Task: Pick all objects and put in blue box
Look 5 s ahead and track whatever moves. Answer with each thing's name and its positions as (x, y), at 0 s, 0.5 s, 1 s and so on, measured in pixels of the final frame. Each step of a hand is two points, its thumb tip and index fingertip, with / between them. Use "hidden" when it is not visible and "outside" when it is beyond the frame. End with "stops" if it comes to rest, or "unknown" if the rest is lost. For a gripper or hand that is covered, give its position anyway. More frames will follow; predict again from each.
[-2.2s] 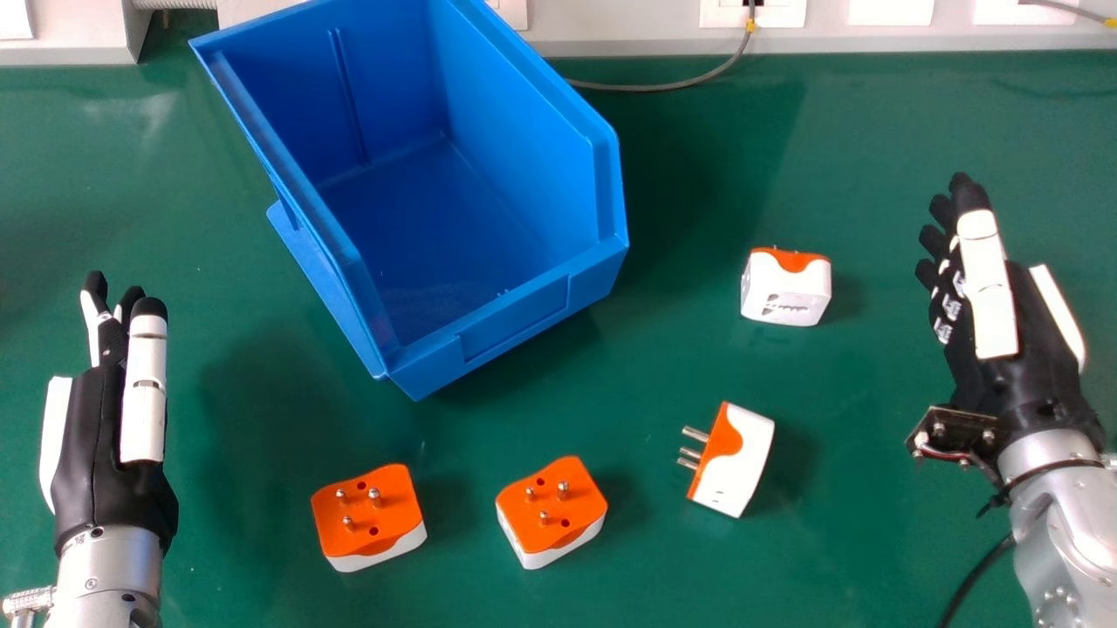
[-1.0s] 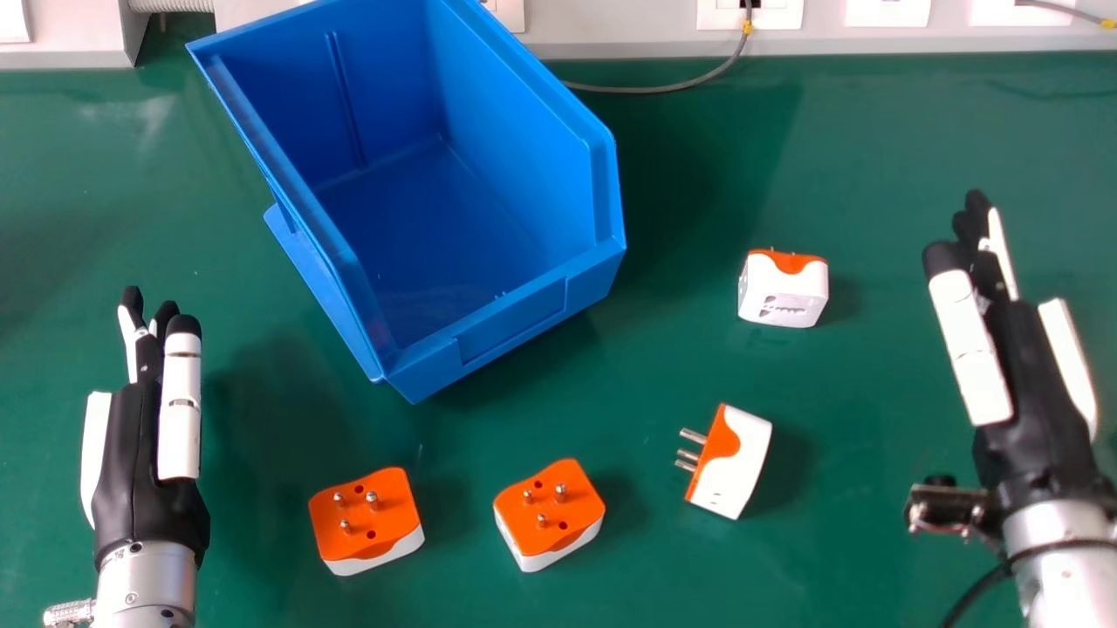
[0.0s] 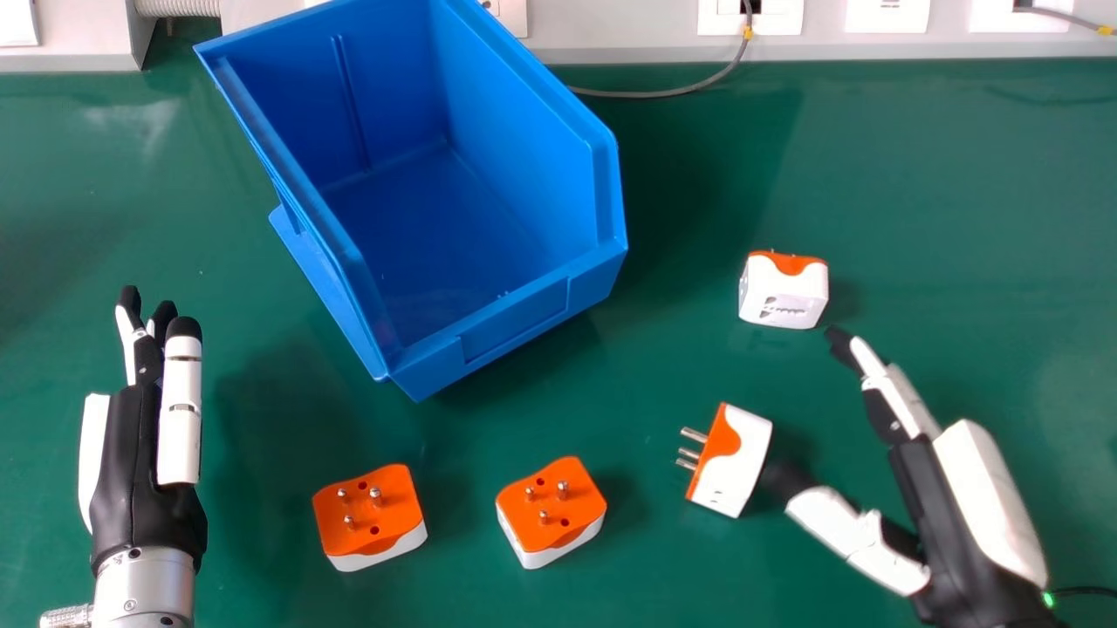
left robot hand: (183, 324)/(131, 293) (184, 322)/(130, 292) (181, 319)/(127, 290) (176, 316)/(124, 287) (169, 316)/(117, 286) (165, 316)/(113, 286) (164, 314)/(111, 283) (164, 312)/(109, 281) (163, 308)/(107, 276) stops
right robot hand: (773, 473)/(834, 333) (716, 539)/(773, 364) (690, 539)/(746, 361) (679, 531)/(738, 358) (673, 538)/(724, 360) (674, 536)/(713, 358) (683, 528)/(706, 360) (694, 521)/(698, 367) (706, 514)/(693, 373) (715, 510)/(696, 379) (717, 511)/(700, 395)

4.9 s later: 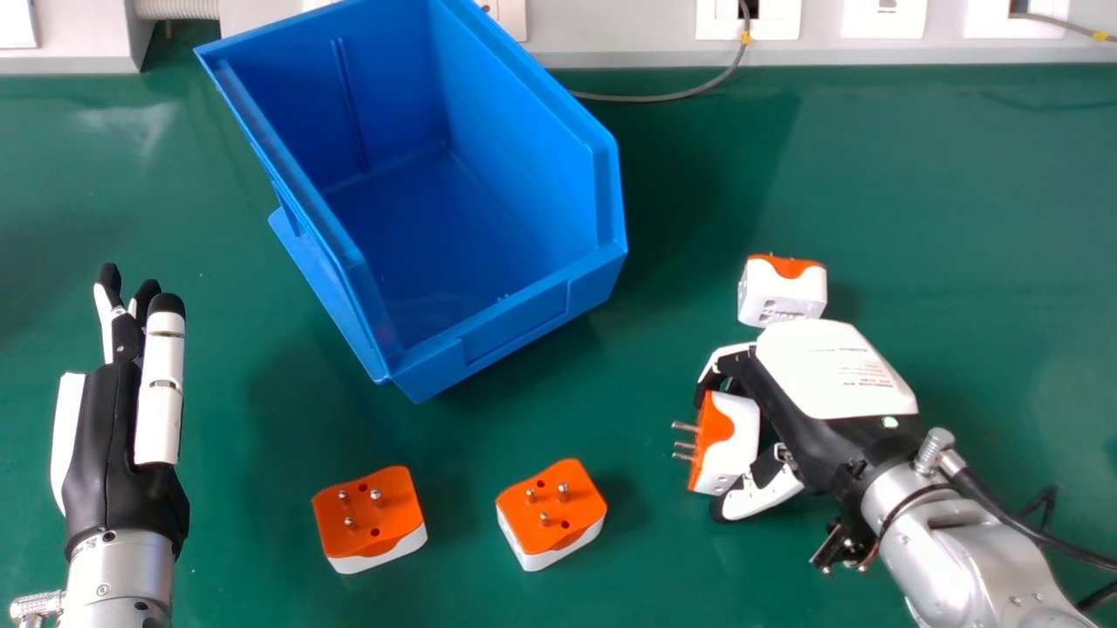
orange and white plug adapter: (723, 443) (724, 443) (726, 445) (731, 447) (733, 447) (756, 461) (747, 420) (733, 398) (640, 321) (540, 233) (439, 145)
left robot hand: (168, 302)/(110, 270) (166, 300)/(110, 269) (166, 298)/(112, 267) (166, 297)/(112, 265) (171, 295)/(117, 263) (171, 295)/(117, 263) (173, 293)/(117, 262) (174, 291)/(119, 262) (176, 291)/(119, 260) (185, 293)/(125, 261) (194, 294)/(131, 262)
right robot hand: (717, 511)/(700, 394) (717, 511)/(702, 396) (721, 515)/(703, 398) (730, 518)/(709, 403) (733, 516)/(710, 403) (759, 530)/(738, 406) (743, 494)/(724, 372) (731, 471)/(717, 344) (635, 399)/(630, 258) (538, 312)/(527, 171) (442, 225)/(424, 84)

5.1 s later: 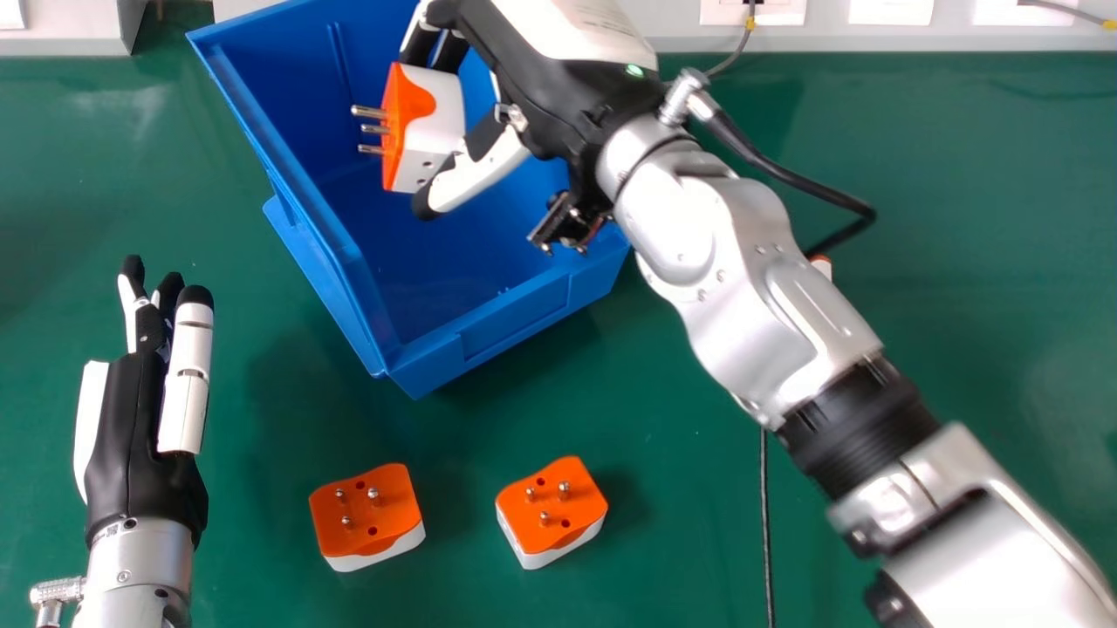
orange and white plug adapter: (419, 127) (401, 147) (415, 163) (418, 176) (427, 181) (444, 180) (461, 180) stops
right robot hand: (422, 208)/(403, 66) (411, 219)/(391, 84) (427, 233)/(408, 102) (430, 242)/(407, 116) (422, 230)/(409, 96) (408, 204)/(416, 52) (395, 178)/(423, 9) (499, 222)/(540, 24) (631, 283)/(684, 54) (731, 318)/(779, 99) (774, 332)/(803, 147)

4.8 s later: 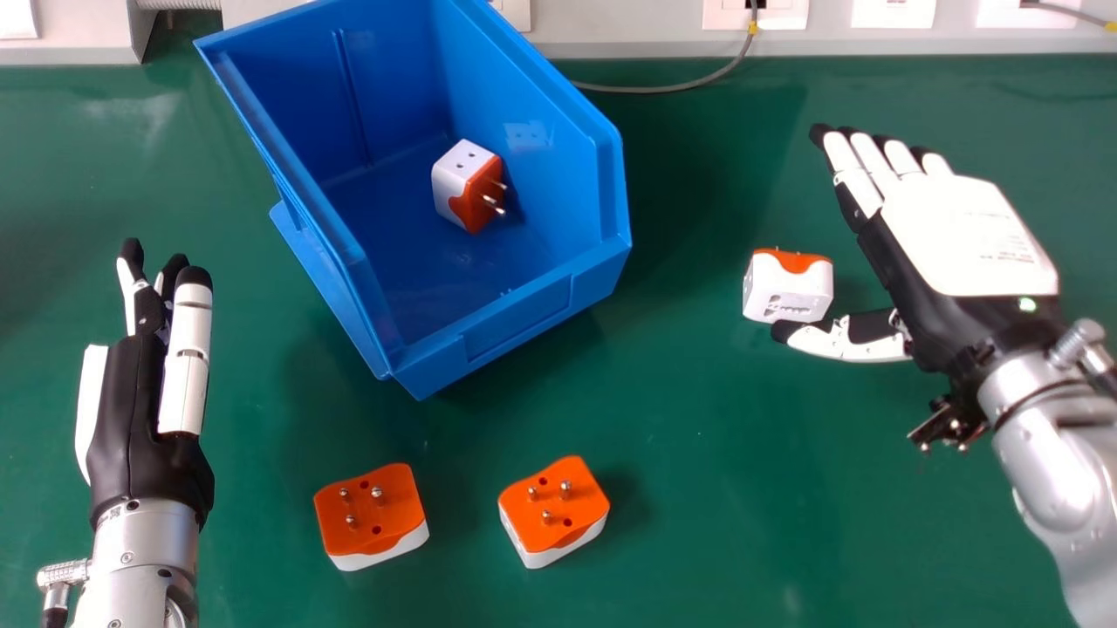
left robot hand: (194, 274)/(131, 246) (192, 274)/(129, 246) (191, 274)/(128, 245) (186, 278)/(122, 248) (182, 279)/(118, 248) (177, 290)/(114, 256) (169, 303)/(106, 269) (163, 317)/(99, 279) stops
right robot hand: (778, 330)/(817, 133) (767, 336)/(782, 169) (769, 346)/(771, 199) (763, 354)/(759, 226) (758, 353)/(750, 242) (759, 351)/(747, 248) (770, 352)/(752, 250) (797, 351)/(764, 249) (814, 331)/(782, 241) (818, 335)/(792, 247) (822, 344)/(803, 253)

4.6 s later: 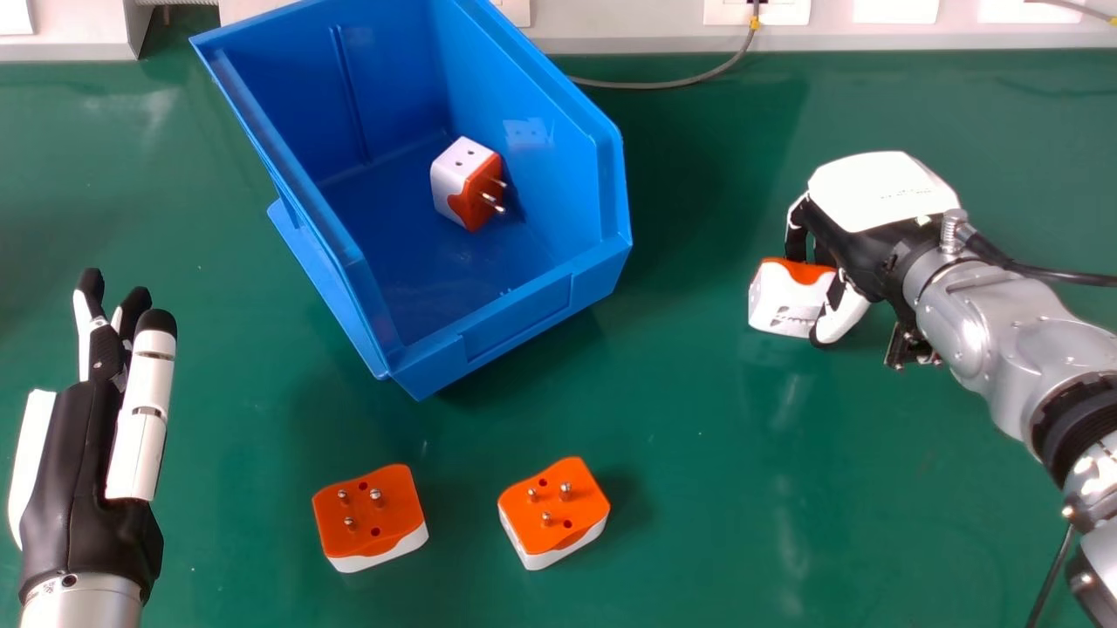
orange and white plug adapter: (792, 298) (798, 300) (799, 295) (788, 266) (788, 247) (748, 253) (653, 256) (532, 227) (431, 178) (399, 151) (429, 148)
left robot hand: (157, 318)/(92, 276) (157, 317)/(92, 276) (158, 314)/(94, 273) (163, 306)/(99, 267) (169, 302)/(104, 268) (175, 297)/(109, 262) (186, 290)/(120, 257) (199, 287)/(133, 255) (210, 286)/(141, 251) stops
right robot hand: (819, 337)/(794, 249) (823, 346)/(806, 253) (821, 348)/(812, 250) (803, 323)/(803, 220) (798, 308)/(801, 200) (755, 321)/(757, 200) (660, 330)/(661, 199) (540, 301)/(542, 167) (443, 253)/(450, 120) (411, 224)/(426, 97) (435, 218)/(463, 101)

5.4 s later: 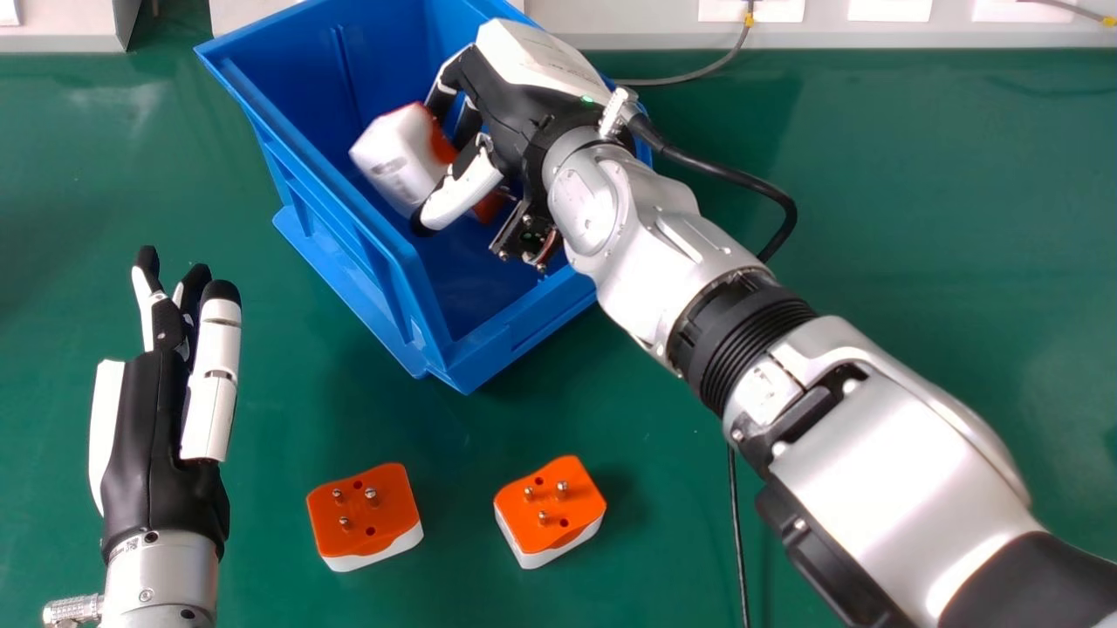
orange and white plug adapter: (403, 159) (436, 140) (443, 150) stops
left robot hand: (222, 288)/(147, 253) (222, 281)/(148, 248) (236, 279)/(161, 244) (244, 269)/(171, 235) (244, 265)/(173, 234) (241, 267)/(170, 236) (243, 263)/(171, 233) stops
right robot hand: (421, 225)/(435, 106) (391, 208)/(433, 23) (379, 181)/(440, 5) (461, 228)/(489, 2) (577, 385)/(575, 98) (646, 539)/(628, 287) (627, 608)/(579, 391) (603, 606)/(543, 418) (579, 604)/(506, 445) (570, 590)/(494, 448) (565, 573)/(487, 445)

